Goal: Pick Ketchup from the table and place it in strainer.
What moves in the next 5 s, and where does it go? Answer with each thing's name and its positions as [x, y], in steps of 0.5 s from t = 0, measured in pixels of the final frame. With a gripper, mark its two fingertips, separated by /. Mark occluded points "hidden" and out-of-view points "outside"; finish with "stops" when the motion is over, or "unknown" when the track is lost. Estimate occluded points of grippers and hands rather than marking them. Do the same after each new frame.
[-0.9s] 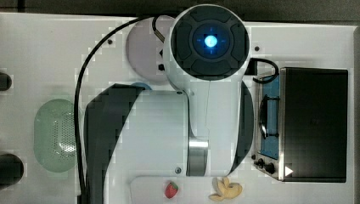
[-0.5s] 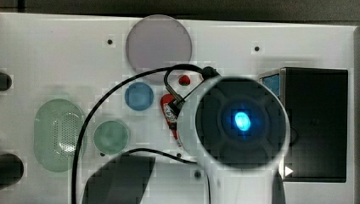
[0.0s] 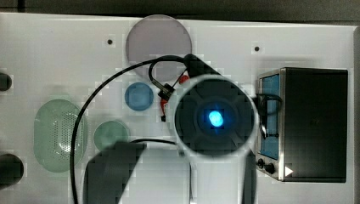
red ketchup bottle: [173, 117] hidden hidden hidden [173, 117] [174, 116] [172, 115] [158, 108] [106, 130] [71, 138] [60, 141]
gripper: [206, 122]/[174, 99] [193, 118]/[164, 114] [192, 115]/[165, 119] [188, 113]/[164, 117] [189, 118]/[167, 122] [184, 118]/[169, 121] [188, 117]/[171, 121] [170, 113]/[148, 117] [113, 130]/[91, 134] [75, 141]/[54, 142] [66, 145]/[46, 144]

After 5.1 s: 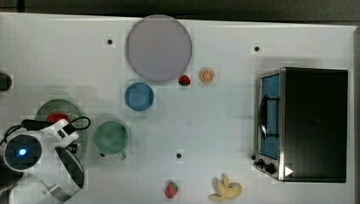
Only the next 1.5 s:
gripper: [67, 146]/[48, 145] [72, 144]/[44, 142] [84, 132]/[54, 127] [110, 119]/[78, 101]

